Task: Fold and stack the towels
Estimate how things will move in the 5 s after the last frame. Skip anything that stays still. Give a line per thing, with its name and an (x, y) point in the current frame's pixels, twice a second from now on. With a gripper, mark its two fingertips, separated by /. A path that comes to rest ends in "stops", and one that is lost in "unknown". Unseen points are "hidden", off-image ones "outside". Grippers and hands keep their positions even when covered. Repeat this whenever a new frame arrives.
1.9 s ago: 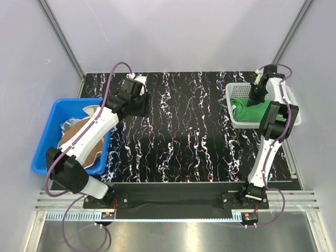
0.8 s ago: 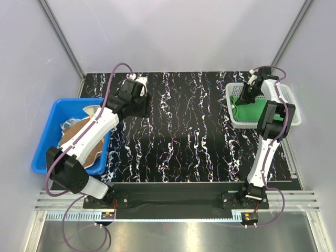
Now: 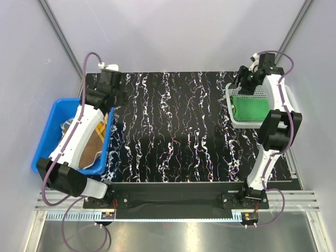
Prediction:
brown and yellow bear towel: (83, 141) (83, 141) (83, 141) (83, 141) (83, 141) (85, 133) (123, 110) (153, 135) (160, 150) (162, 151) (166, 151)
robot's left gripper: (112, 102)/(124, 100) (79, 129)/(89, 123) (83, 122)/(83, 122) (80, 109)/(86, 106) (93, 126)/(97, 124) (91, 121)/(91, 121) (123, 61)/(123, 61) (187, 153)/(188, 154) (147, 125)/(155, 124) (125, 133)/(133, 130) (130, 120)/(138, 118)
robot's right gripper: (228, 87)/(238, 92) (205, 90)/(217, 94) (203, 90)/(216, 94) (203, 91)/(216, 95) (203, 92)/(216, 95) (203, 93)/(216, 96) (205, 91)/(219, 96) (211, 105)/(225, 109) (178, 115)/(188, 115) (160, 121)/(169, 119) (174, 119)/(174, 119)

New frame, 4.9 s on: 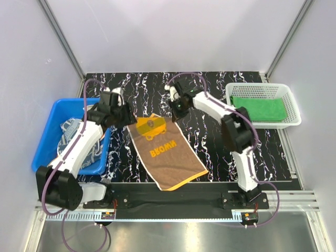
brown and yellow bear towel: (165, 151) (175, 151) (175, 151) (175, 152) (175, 153) (178, 139) (180, 120) (180, 119) (181, 127) (181, 134) (181, 137)
robot's left gripper: (128, 123)/(136, 121) (142, 126)/(149, 124) (159, 107)/(165, 107) (166, 111)/(172, 112) (166, 115)/(166, 115) (159, 107)/(159, 107) (155, 74)/(155, 74) (158, 85)/(158, 85) (156, 98)/(156, 98) (157, 115)/(157, 115) (158, 132)/(158, 132)
robot's right gripper: (173, 121)/(173, 121) (192, 160)/(195, 159) (199, 129)/(205, 130) (201, 130)/(208, 131) (201, 128)/(201, 128) (199, 113)/(199, 113) (204, 69)/(204, 69) (201, 78)/(201, 78) (204, 92)/(204, 92) (205, 107)/(205, 107) (205, 131)/(205, 131)

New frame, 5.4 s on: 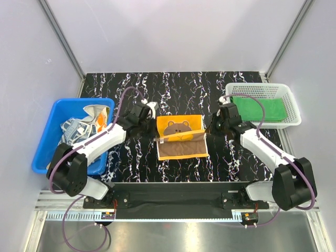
brown and yellow bear towel: (181, 137) (182, 137) (180, 139) (180, 139) (180, 139) (180, 139) (180, 139) (180, 138) (182, 106) (184, 120) (182, 125)
robot's left gripper: (158, 136)/(158, 136) (161, 144)/(161, 144) (150, 147)/(158, 148) (147, 142)/(155, 141) (147, 118)/(153, 116) (151, 121)/(156, 120) (154, 121)/(157, 121) (156, 120)/(156, 120) (154, 95)/(154, 95) (159, 107)/(159, 107) (154, 126)/(154, 126)
robot's right gripper: (207, 131)/(207, 131) (210, 139)/(210, 139) (208, 138)/(214, 141) (202, 137)/(208, 139) (196, 116)/(202, 117) (197, 119)/(202, 120) (197, 119)/(201, 120) (199, 116)/(199, 116) (205, 85)/(205, 85) (213, 103)/(213, 103) (204, 120)/(204, 120)

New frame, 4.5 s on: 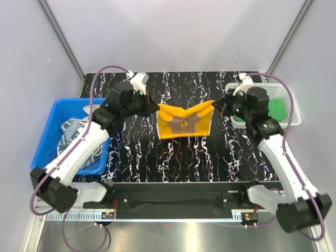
brown and yellow bear towel: (184, 121) (182, 125) (180, 128) (178, 131) (178, 132) (177, 134) (178, 135) (178, 137) stops
robot's left gripper: (159, 107)/(159, 107) (154, 126)/(154, 126) (153, 111)/(157, 111) (144, 128)/(152, 127) (148, 144)/(154, 143) (153, 149)/(154, 149) (153, 149)/(153, 149) (155, 154)/(155, 154) (153, 124)/(162, 125) (155, 113)/(161, 115) (154, 118)/(159, 121)
robot's right gripper: (213, 103)/(213, 103) (204, 120)/(204, 120) (193, 103)/(197, 104) (201, 122)/(207, 123) (196, 146)/(201, 147) (199, 150)/(204, 151) (202, 152)/(202, 152) (203, 156)/(204, 157) (199, 132)/(206, 133) (200, 114)/(207, 113) (200, 118)/(205, 117)

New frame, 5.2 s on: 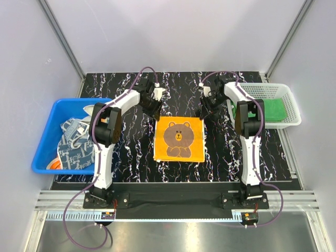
robot's left gripper: (155, 118)/(159, 120) (156, 119)/(156, 119) (154, 113)/(154, 113) (154, 120)/(154, 120) (155, 133)/(155, 133) (155, 143)/(155, 143) (153, 147)/(157, 150) (154, 147)/(158, 148) (153, 152)/(159, 152) (161, 139)/(167, 138) (160, 142)/(167, 141)
robot's right gripper: (200, 119)/(203, 119) (201, 117)/(201, 117) (201, 109)/(201, 109) (204, 116)/(204, 116) (205, 130)/(205, 130) (207, 139)/(207, 139) (205, 144)/(209, 141) (205, 137)/(210, 136) (205, 143)/(210, 144) (205, 144)/(208, 145) (205, 151)/(212, 152)

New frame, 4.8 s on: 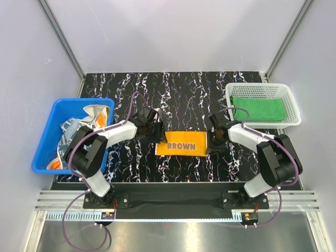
brown and yellow bear towel: (181, 144) (181, 143) (181, 143) (190, 133) (220, 105) (242, 107) (257, 108) (260, 109) stops
blue-grey patterned towel: (79, 142) (79, 142) (79, 142) (79, 142) (79, 142) (79, 142) (79, 142) (79, 142) (79, 142) (81, 141) (86, 94)
robot's left gripper: (161, 142)/(167, 142) (153, 125)/(161, 126) (140, 127)/(148, 129) (139, 129)/(147, 131) (140, 131)/(148, 133) (144, 134)/(152, 136) (147, 134)/(155, 136) (127, 115)/(138, 114) (86, 128)/(95, 122) (91, 132)/(91, 132) (77, 79)/(77, 78)
robot's right gripper: (206, 153)/(210, 154) (200, 140)/(211, 142) (199, 142)/(201, 143) (208, 124)/(208, 124) (236, 96)/(236, 96) (265, 99)/(265, 99) (273, 100)/(275, 100) (255, 93)/(272, 95) (194, 98)/(210, 97) (193, 105)/(209, 104) (193, 103)/(209, 102)

